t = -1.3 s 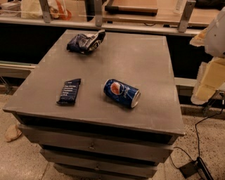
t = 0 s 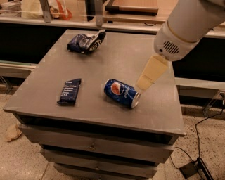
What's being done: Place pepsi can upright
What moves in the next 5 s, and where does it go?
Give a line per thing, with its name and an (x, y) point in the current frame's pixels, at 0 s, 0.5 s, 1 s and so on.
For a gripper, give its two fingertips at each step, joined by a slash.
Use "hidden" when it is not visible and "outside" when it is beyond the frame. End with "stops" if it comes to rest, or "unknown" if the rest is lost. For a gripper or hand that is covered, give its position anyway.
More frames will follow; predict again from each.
blue pepsi can: (122, 93) (122, 93) (122, 93) (122, 93) (122, 93) (122, 93) (122, 93) (123, 88) (127, 79) (130, 68) (134, 56)
robot gripper with yellow fingers: (138, 90)/(161, 51) (136, 91)/(159, 53) (126, 96)/(146, 60) (116, 97)/(135, 62) (108, 98)/(126, 64) (102, 100)/(121, 67) (102, 103)/(121, 71) (109, 94)/(121, 74) (114, 83)/(124, 67) (119, 69)/(129, 55) (123, 56)/(133, 42)

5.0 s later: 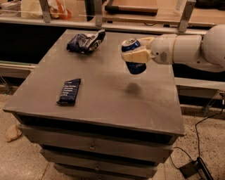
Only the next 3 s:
blue pepsi can: (134, 56) (134, 62) (135, 65) (136, 65) (137, 65) (138, 64) (139, 64)
robot gripper with yellow fingers: (123, 56)/(133, 42) (125, 62)/(135, 48) (127, 65)/(136, 52) (128, 65)/(138, 53) (128, 65)/(138, 53) (129, 67)/(142, 53) (131, 77)/(153, 52)

